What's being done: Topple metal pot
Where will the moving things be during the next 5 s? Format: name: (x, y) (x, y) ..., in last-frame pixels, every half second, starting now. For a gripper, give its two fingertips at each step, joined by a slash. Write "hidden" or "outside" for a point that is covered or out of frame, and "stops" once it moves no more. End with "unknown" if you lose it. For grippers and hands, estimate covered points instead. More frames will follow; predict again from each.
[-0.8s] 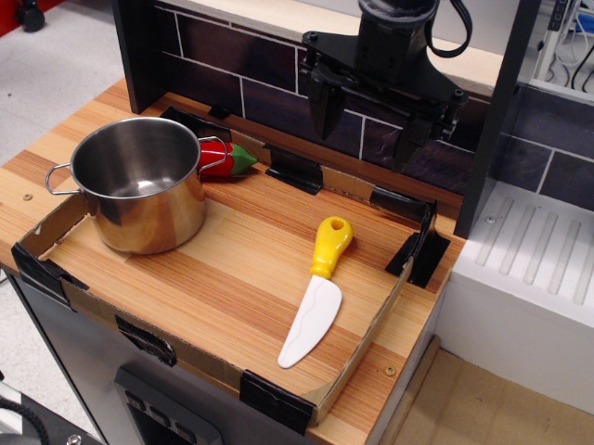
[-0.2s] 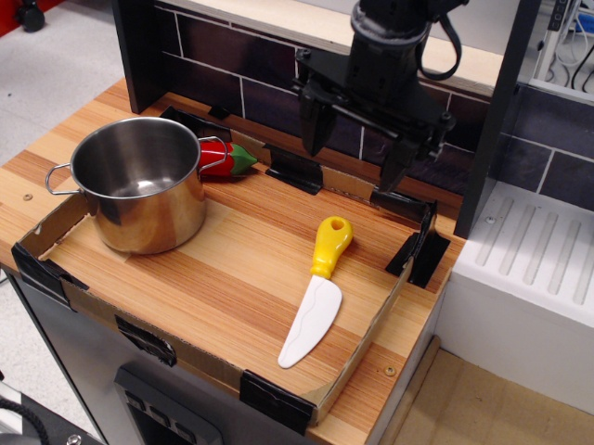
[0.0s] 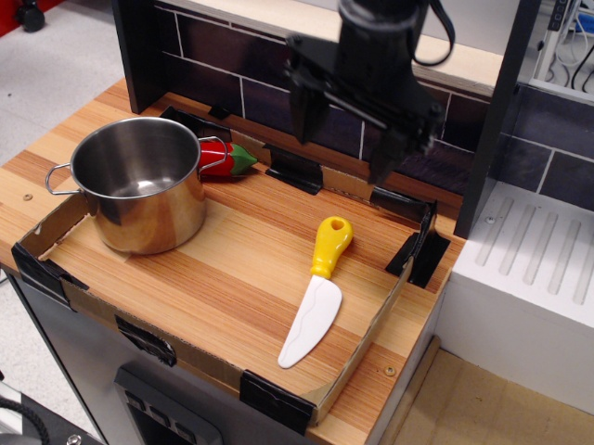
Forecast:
stainless steel pot: (140, 184) (140, 184) (140, 184) (140, 185) (136, 185) (134, 188) (133, 184) (134, 204) (168, 241) (199, 252) (195, 249)
black robot gripper: (304, 143)/(377, 183) (258, 136)/(314, 175) (226, 140)/(272, 177) (220, 152)/(262, 184) (206, 157)/(228, 179) (201, 164)/(215, 177) (199, 169)/(207, 177) (200, 175)/(210, 183) (225, 181)/(239, 188) (244, 180)/(258, 186) (232, 174)/(245, 180)

